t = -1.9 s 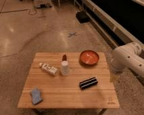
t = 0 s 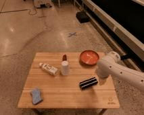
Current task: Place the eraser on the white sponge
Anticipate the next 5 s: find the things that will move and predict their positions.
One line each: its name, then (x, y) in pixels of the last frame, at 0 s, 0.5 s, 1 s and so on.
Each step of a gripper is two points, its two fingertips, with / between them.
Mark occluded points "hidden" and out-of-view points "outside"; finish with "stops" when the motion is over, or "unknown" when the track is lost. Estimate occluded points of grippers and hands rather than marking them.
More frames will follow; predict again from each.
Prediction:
robot's right gripper: (100, 83)/(94, 71) (98, 84)/(91, 73) (96, 85)/(89, 74) (94, 86)/(86, 76) (91, 86)/(85, 78) (87, 84)/(83, 79) (82, 82)/(78, 78) (87, 85)/(79, 76) (91, 88)/(81, 76) (92, 88)/(83, 76) (93, 87)/(84, 76)

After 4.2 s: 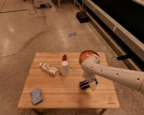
black eraser with white stripes: (88, 83) (88, 83) (88, 83) (88, 83) (83, 81) (74, 80) (64, 81) (54, 84) (45, 84) (44, 85) (43, 86)
robot's right gripper: (92, 88)/(82, 77) (92, 87)/(83, 76) (93, 87)/(84, 76) (90, 84)/(86, 80) (83, 79)/(82, 78) (74, 78)/(73, 77) (63, 79)/(63, 78) (53, 82)/(52, 81) (46, 83)/(42, 80) (47, 87)/(36, 79) (45, 88)/(34, 80)

